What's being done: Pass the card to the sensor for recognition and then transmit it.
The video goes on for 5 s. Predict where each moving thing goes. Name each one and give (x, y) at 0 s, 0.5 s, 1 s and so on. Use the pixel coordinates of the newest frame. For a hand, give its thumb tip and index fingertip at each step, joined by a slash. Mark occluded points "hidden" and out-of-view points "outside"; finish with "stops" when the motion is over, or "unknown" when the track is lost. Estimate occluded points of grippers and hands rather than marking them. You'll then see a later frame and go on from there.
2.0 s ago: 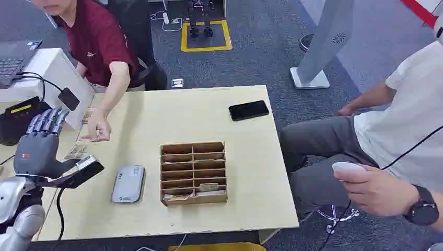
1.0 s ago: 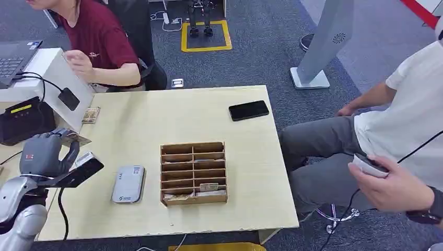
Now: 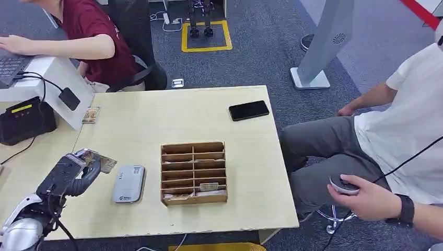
printed picture card: (100, 161) (103, 170) (115, 164) (117, 165) (119, 166) (126, 180) (126, 182) (124, 182) stops
white VR controller: (347, 187) (335, 184) (322, 182) (321, 186) (321, 189) (320, 191) (316, 197) (316, 202) (316, 206) (316, 207) (319, 193)
robot hand: (98, 161)/(91, 153) (101, 171)/(94, 162) (113, 165)/(107, 158) (115, 166)/(108, 159) (117, 166)/(110, 159) (125, 180)/(118, 173) (126, 182)/(119, 174) (125, 182)/(117, 174) (122, 182)/(114, 173) stops
operator's right-side hand with watch: (341, 177)/(327, 186) (329, 175)/(317, 184) (316, 173)/(306, 182) (315, 176)/(306, 185) (315, 180)/(307, 189) (314, 182)/(307, 191) (310, 188)/(303, 199) (309, 193)/(303, 204) (309, 198)/(304, 209) (310, 199)/(305, 210) (314, 185)/(305, 195)

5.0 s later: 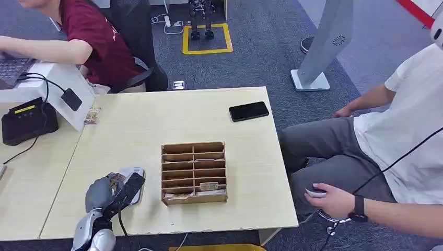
printed picture card: (120, 183) (122, 184) (56, 94) (27, 64) (32, 62) (51, 75) (54, 77) (78, 89) (89, 116) stops
gray card sensor: (129, 186) (129, 188) (143, 186) stops
white VR controller: (319, 193) (372, 146) (348, 132) (316, 136) (310, 140) (327, 144) (334, 151) (345, 148) (431, 128) (426, 130) (416, 135)
robot hand: (121, 184)/(114, 175) (121, 185)/(114, 179) (55, 96)/(43, 90) (23, 67)/(14, 61) (30, 66)/(22, 57) (51, 79)/(50, 70) (54, 80)/(53, 71) (70, 96)/(48, 50) (61, 96)/(42, 47) (102, 168)/(106, 120) (126, 200)/(139, 155)
red-shirted person's right-side hand: outside outside outside (39, 40)/(15, 33) (41, 60)/(26, 54) (55, 73)/(54, 78) (57, 74)/(57, 79) (78, 85)/(75, 89) (91, 109)/(90, 118) stops
operator's right-side hand with watch: (314, 185)/(305, 195) (375, 132)/(347, 139) (360, 127)/(326, 128) (324, 127)/(298, 129) (316, 131)/(292, 134) (332, 139)/(304, 140) (340, 146)/(311, 148) (351, 141)/(323, 142) (429, 118)/(408, 117) (426, 119)/(404, 119) (416, 124)/(396, 124)

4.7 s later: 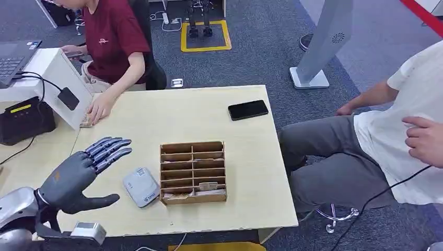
white VR controller: (424, 130) (411, 138) (398, 145) (393, 148) (389, 147) (382, 145) (376, 141) (372, 144) stops
dark smartphone: (71, 55) (70, 49) (69, 44) (70, 45) (74, 50) (73, 51) (68, 49) (67, 51) (62, 49) (59, 46) (58, 46)
robot hand: (118, 197)/(131, 150) (131, 201)/(145, 158) (143, 206)/(159, 166) (149, 210)/(165, 171) (150, 220)/(167, 180) (155, 224)/(172, 184) (165, 222)/(179, 182) (171, 218)/(184, 178) (170, 221)/(183, 180) stops
red-shirted person's right-side hand: (88, 112)/(89, 123) (89, 110)/(90, 120) (91, 108)/(90, 116) (92, 107)/(90, 115) (92, 106)/(92, 114) (90, 106)/(92, 114) (87, 107)/(89, 116) (84, 105)/(89, 116) (85, 106)/(89, 116) (89, 105)/(91, 115) (93, 66)/(91, 78)
red-shirted person's left-side hand: (62, 49)/(65, 55) (68, 41)/(68, 49) (74, 33)/(71, 43) (78, 33)/(72, 42) (81, 38)/(75, 46) (80, 39)/(74, 47) (74, 39)/(69, 46) (68, 44)/(66, 53) (69, 38)/(65, 46) (71, 37)/(64, 42) (64, 36)/(61, 43)
operator's right-side hand with watch: (424, 120)/(403, 119) (410, 127)/(391, 128) (397, 135)/(379, 136) (392, 138)/(375, 140) (389, 139)/(371, 140) (382, 137)/(364, 138) (376, 133)/(358, 134) (372, 137)/(354, 137) (372, 137)/(354, 137) stops

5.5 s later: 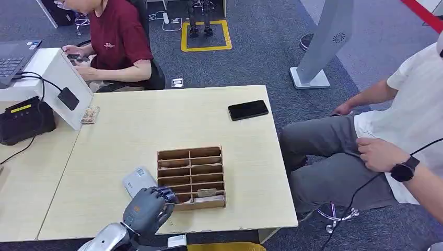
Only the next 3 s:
yellow picture card: (176, 202) (176, 204) (124, 143) (62, 73) (40, 82) (58, 94) (85, 111)
white VR controller: (374, 147) (415, 125) hidden (364, 159) (341, 169) (349, 172) hidden
dark smartphone: (73, 58) (78, 73) (79, 73) hidden hidden hidden hidden
robot hand: (172, 206)/(175, 198) (172, 207)/(175, 200) (111, 138)/(114, 130) (41, 68)/(45, 58) (34, 79)/(32, 70) (54, 92)/(51, 80) (64, 109)/(44, 68)
red-shirted person's right-side hand: (76, 67)/(73, 70) (82, 74)/(83, 80) (88, 77)/(89, 82) (83, 50)/(81, 56) (66, 78)/(74, 92) (69, 89)/(72, 97) (87, 104)/(89, 113)
red-shirted person's left-side hand: (63, 49)/(68, 56) (72, 62)/(75, 69) stops
operator's right-side hand with watch: (373, 139)/(356, 141) (415, 119)/(394, 119) outside (376, 149)/(345, 160) (346, 156)/(322, 171) (355, 159)/(329, 173) outside

